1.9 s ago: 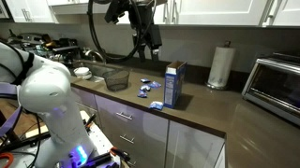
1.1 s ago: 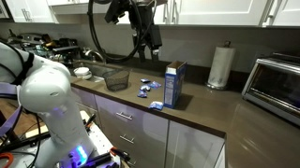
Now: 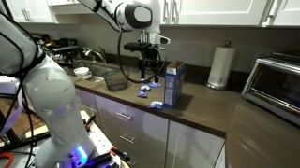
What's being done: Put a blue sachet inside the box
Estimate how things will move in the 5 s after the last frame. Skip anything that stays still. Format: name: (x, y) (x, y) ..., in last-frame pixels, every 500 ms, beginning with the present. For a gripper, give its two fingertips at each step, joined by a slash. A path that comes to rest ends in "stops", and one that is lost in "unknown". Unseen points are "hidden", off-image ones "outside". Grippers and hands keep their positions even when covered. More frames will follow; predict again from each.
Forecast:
gripper: (156, 83)/(144, 79) (152, 88)/(141, 84) (152, 92)/(141, 88) (154, 93)/(143, 90) (154, 100)/(143, 96) (159, 103)/(147, 100) (158, 107)/(148, 103) (157, 106)/(152, 104) (155, 102)/(152, 102) (154, 100)/(152, 99) (158, 99)/(150, 97)

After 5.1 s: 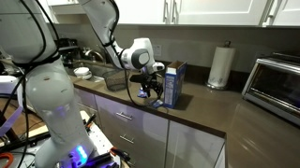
blue sachet: (157, 104) (157, 104) (156, 104) (152, 99) (149, 94) (148, 87) (152, 73) (155, 62) (162, 57) (170, 55) (177, 58)
gripper: (159, 99)/(150, 97) (160, 101)/(150, 99) (157, 102)/(152, 101) (154, 100)/(152, 100) (152, 96)/(150, 96) (150, 86)/(149, 86) (153, 73)/(151, 73) (154, 63)/(153, 63) (161, 55)/(159, 55) (170, 53)/(168, 53) (176, 59)/(174, 59)

